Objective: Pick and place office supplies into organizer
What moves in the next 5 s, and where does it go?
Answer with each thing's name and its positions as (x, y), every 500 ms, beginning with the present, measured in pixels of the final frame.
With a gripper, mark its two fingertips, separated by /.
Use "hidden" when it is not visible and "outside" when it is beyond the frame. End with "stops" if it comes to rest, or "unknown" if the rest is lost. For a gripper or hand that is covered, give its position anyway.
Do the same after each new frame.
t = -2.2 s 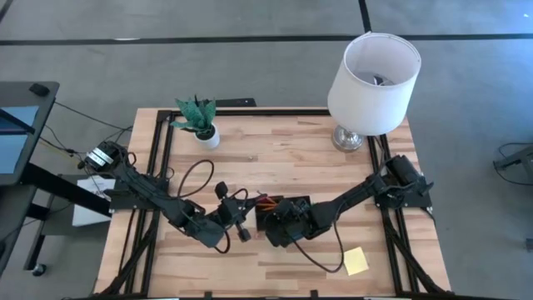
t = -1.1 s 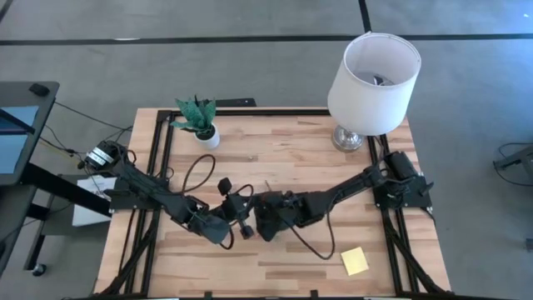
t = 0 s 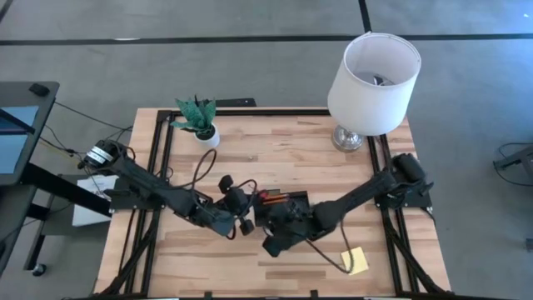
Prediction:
black desk organizer: (281, 208) (281, 208) (281, 208) (281, 208) (281, 208) (281, 201) (281, 193) (281, 189) stops
red-handled scissors: (262, 195) (263, 195) (273, 190) (273, 190) (273, 190) (274, 184) (276, 175) (278, 167) stops
yellow pencil: (255, 196) (255, 196) (255, 196) (255, 196) (255, 196) (255, 187) (257, 175) (260, 166) stops
robot's left gripper: (259, 197)/(259, 198) (256, 193)/(258, 197) (257, 185)/(261, 192) (259, 203)/(261, 212) (250, 227)/(251, 235) (248, 230)/(248, 235) (247, 229)/(247, 234) (241, 228)/(242, 233) (231, 184)/(233, 187) (241, 166)/(245, 174) (243, 159)/(248, 167)
robot's right gripper: (265, 225)/(265, 225) (273, 225)/(273, 225) (275, 226)/(275, 226) (292, 222)/(292, 222) (281, 244)/(281, 244) (273, 220)/(273, 220) (270, 206)/(270, 206) (268, 219)/(268, 219) (286, 243)/(286, 243) stops

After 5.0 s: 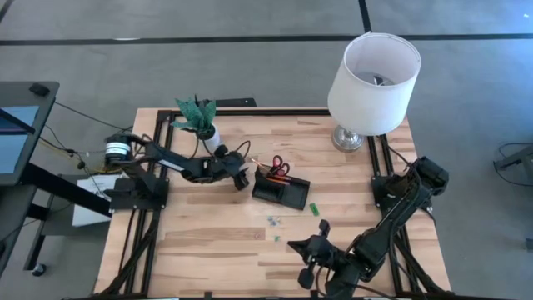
yellow pencil: (260, 166) (262, 163) (265, 161) (267, 158) stops
robot's left gripper: (243, 159)/(248, 167) (249, 155)/(255, 162) (246, 151)/(252, 158) (250, 156)/(251, 158) (249, 162)/(251, 163) (243, 169)/(244, 170) (259, 183)/(259, 185) (266, 182)/(266, 184) (275, 185)/(276, 187) (273, 181)/(275, 187) (276, 180)/(279, 186)
robot's right gripper: (288, 243)/(288, 243) (288, 244)/(288, 244) (288, 246)/(288, 246) (288, 246)/(288, 246) (289, 247)/(289, 247) (288, 247)/(288, 247) (288, 248)/(288, 248) (287, 248)/(287, 248) (287, 251)/(287, 251) (289, 255)/(289, 255) (289, 255)/(289, 255)

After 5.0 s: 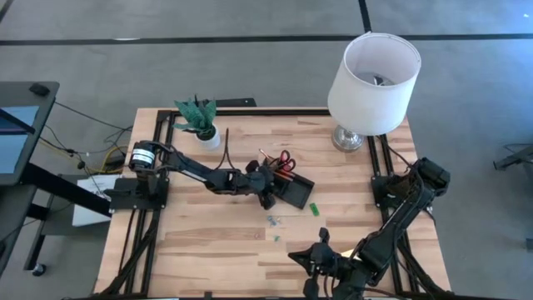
robot's left gripper: (276, 180)/(279, 186) (274, 180)/(277, 186) (276, 181)/(276, 182) (273, 175)/(279, 187) (276, 177)/(281, 188) (271, 178)/(274, 190) (272, 176)/(275, 188) (275, 175)/(278, 186) (276, 171)/(279, 182) stops
robot's right gripper: (289, 255)/(289, 255) (289, 255)/(289, 255) (289, 255)/(289, 255) (289, 255)/(289, 255) (288, 241)/(288, 241) (297, 211)/(297, 211) (293, 204)/(293, 204) stops

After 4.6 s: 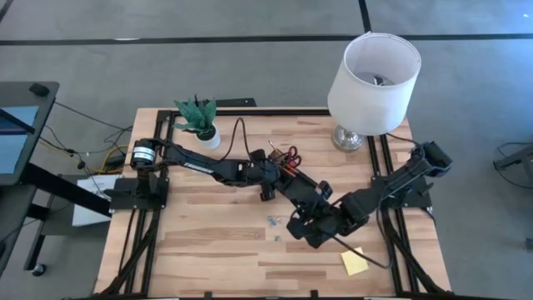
robot's right gripper: (291, 201)/(291, 201) (293, 206)/(293, 206) (300, 218)/(300, 218) (300, 219)/(300, 219) (310, 206)/(310, 206) (295, 197)/(295, 197) (286, 191)/(286, 191) (289, 193)/(289, 193) (280, 190)/(280, 190) (280, 190)/(280, 190) (289, 215)/(289, 215)

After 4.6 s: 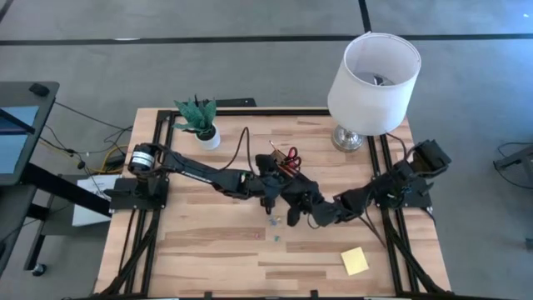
robot's left gripper: (279, 168)/(280, 182) (278, 178)/(281, 192) (279, 181)/(277, 194) (279, 183)/(277, 196) (284, 188)/(282, 202) (278, 177)/(277, 191) (266, 212)/(266, 227) (256, 223)/(255, 238) (255, 227)/(253, 242) (256, 232)/(254, 243) (258, 232)/(257, 236)
robot's right gripper: (281, 194)/(281, 194) (290, 217)/(290, 217) (291, 217)/(291, 217) (291, 219)/(291, 219) stops

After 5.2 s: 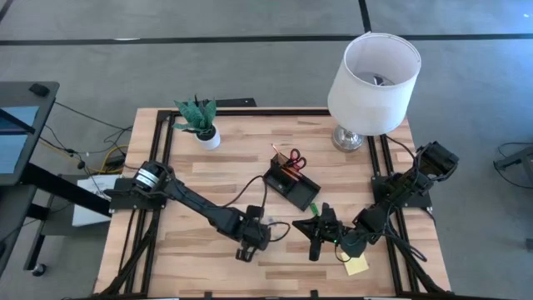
robot's left gripper: (259, 232)/(258, 235) (274, 193)/(274, 196) (274, 180)/(274, 183) (276, 174)/(275, 185) (271, 191)/(268, 203) (269, 215)/(261, 224) (275, 218)/(266, 226) (275, 213)/(265, 219) (269, 209)/(264, 219) (253, 191)/(251, 204) (229, 169)/(234, 182)
robot's right gripper: (292, 223)/(292, 223) (297, 231)/(297, 231) (298, 233)/(298, 233) (298, 233)/(298, 233) (300, 237)/(300, 237) (302, 239)/(302, 239) (306, 244)/(306, 244) (324, 247)/(324, 247) (309, 244)/(309, 244) (285, 247)/(285, 240) (271, 256)/(272, 249)

